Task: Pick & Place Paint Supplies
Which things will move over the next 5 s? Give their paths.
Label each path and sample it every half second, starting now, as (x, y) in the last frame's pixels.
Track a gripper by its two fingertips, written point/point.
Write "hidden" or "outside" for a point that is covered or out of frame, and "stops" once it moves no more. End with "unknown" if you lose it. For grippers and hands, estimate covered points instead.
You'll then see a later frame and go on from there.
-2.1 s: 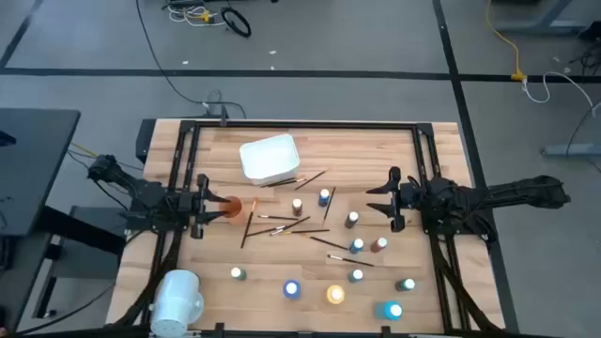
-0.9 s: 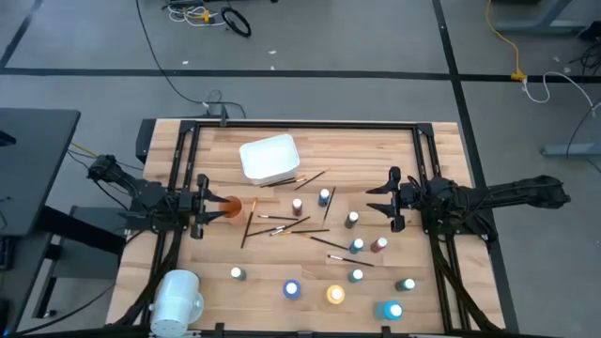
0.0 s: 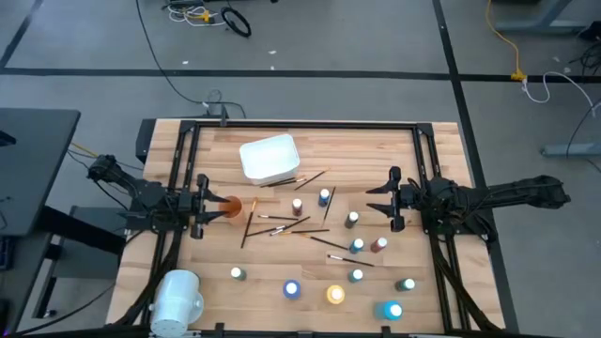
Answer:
blue paint bottle: (292, 289) (292, 289) (292, 289) (292, 289) (292, 289) (292, 289) (293, 289) (295, 285) (294, 270) (274, 205) (257, 152)
robot's left gripper: (230, 202)/(229, 212) (230, 200)/(229, 210) (223, 182)/(224, 192) (223, 184)/(223, 195) (254, 237)/(249, 248) (285, 273)/(278, 286) (300, 278)/(291, 296) (297, 283)/(292, 292) (299, 267)/(295, 277) (268, 175)/(272, 183) (251, 137)/(257, 142)
robot's right gripper: (366, 204)/(366, 192) (375, 195)/(373, 183) (387, 157)/(392, 148) (366, 183)/(366, 171) (335, 194)/(334, 181) (332, 199)/(330, 187) stops

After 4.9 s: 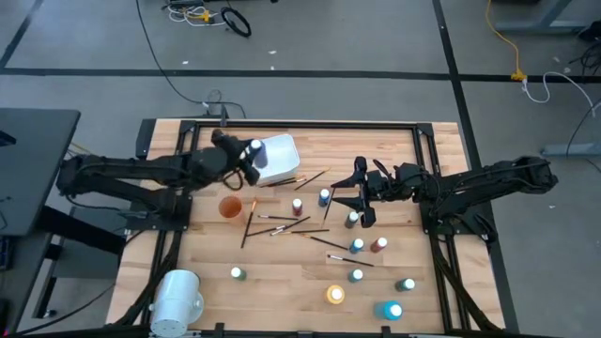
blue paint bottle: (258, 154) (251, 143) (244, 144) stops
robot's left gripper: (255, 140)/(260, 146) (247, 130)/(253, 135) (239, 131)/(246, 135) (235, 131)/(243, 136) (233, 123)/(244, 130) (257, 144)/(260, 157) (261, 157)/(262, 170) (262, 167)/(262, 180) stops
robot's right gripper: (332, 198)/(331, 186) (338, 216)/(333, 204) (337, 213)/(332, 201) (337, 214)/(332, 201) (337, 213)/(333, 200) (341, 214)/(336, 201) (356, 257)/(344, 247) (344, 299)/(330, 291) (336, 312)/(323, 304) (336, 311)/(324, 303) (334, 303)/(327, 299)

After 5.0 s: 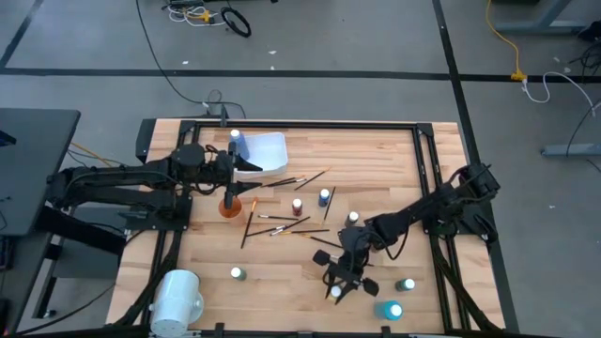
yellow paint bottle: (334, 294) (310, 264) (284, 193) (272, 166) (263, 154) (254, 141) stops
robot's left gripper: (262, 170)/(262, 184) (263, 168)/(262, 182) (262, 165)/(262, 179) (259, 155)/(260, 170) (258, 155)/(260, 170) (258, 154)/(260, 169) (258, 154)/(260, 169) (249, 139)/(255, 152) (251, 136)/(259, 147) (258, 125)/(264, 135) (257, 125)/(264, 134)
robot's right gripper: (334, 303)/(327, 299) (315, 276)/(308, 270) (278, 192)/(277, 184) (261, 135)/(264, 129) (247, 129)/(250, 124) (249, 132)/(252, 127) (247, 131)/(252, 123) (251, 133)/(256, 121) (292, 146)/(296, 135) (311, 160)/(315, 150) (317, 154)/(322, 144)

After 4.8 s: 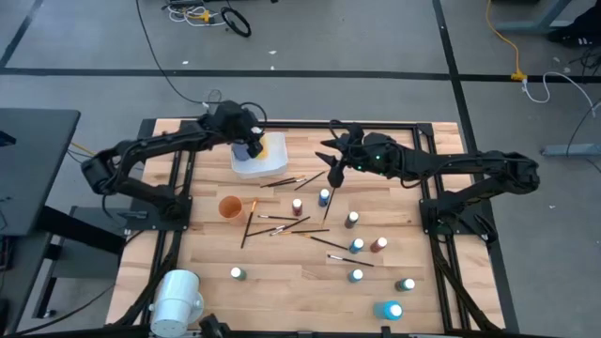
yellow paint bottle: (258, 144) (256, 143) (246, 139) (243, 137) (241, 136) (241, 136) hidden hidden hidden hidden hidden
white plastic tub: (259, 155) (258, 153) (254, 146) stops
robot's left gripper: (257, 125)/(264, 134) (258, 126)/(262, 131) (246, 121)/(251, 126) (243, 122)/(249, 126) (237, 117)/(245, 123) (240, 111)/(247, 118) (263, 133)/(267, 141) (266, 138)/(269, 145) (270, 146)/(272, 153) (273, 151)/(275, 158) (276, 146)/(278, 153)
robot's right gripper: (316, 153)/(321, 143) (317, 154)/(322, 144) (317, 154)/(322, 144) (317, 154)/(322, 144) (317, 154)/(322, 144) (316, 154)/(322, 145) (316, 189)/(314, 178) (373, 270)/(358, 265) (410, 314)/(395, 314) (399, 335)/(384, 332) (387, 333)/(373, 326)

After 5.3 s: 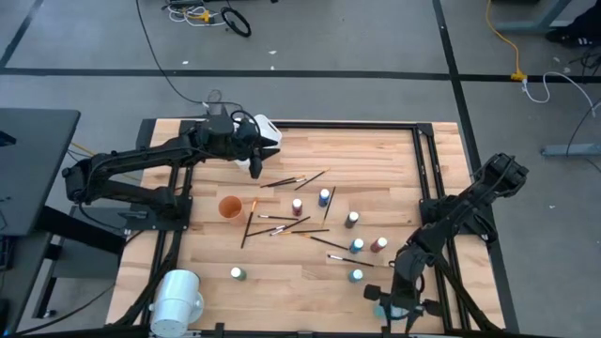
robot's right gripper: outside/(390, 335) (395, 334)/(382, 328) (390, 332)/(383, 329) (386, 325)/(379, 321) (351, 282)/(350, 281) (368, 298)/(365, 296) (376, 306)/(374, 304) (364, 298)/(362, 297) (369, 304)/(367, 303) (369, 308)/(367, 306) (352, 291)/(351, 288)

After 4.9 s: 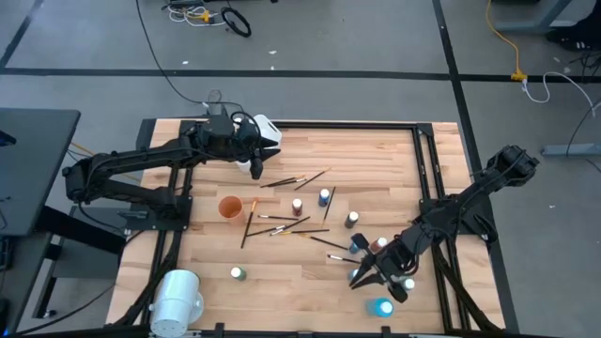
robot's left gripper: (278, 144)/(280, 150) (278, 144)/(280, 150) (278, 144)/(280, 150) (278, 144)/(280, 150) (278, 144)/(280, 150) (278, 144)/(280, 150) (278, 144)/(280, 150) (278, 130)/(281, 136) stops
robot's right gripper: (352, 290)/(350, 287) (362, 302)/(355, 294) (383, 320)/(368, 308) (382, 327)/(368, 317) (387, 330)/(372, 319) (382, 327)/(370, 316) (384, 328)/(377, 322) (371, 321)/(371, 321) (385, 333)/(374, 325) (384, 330)/(372, 320) (378, 321)/(367, 311)

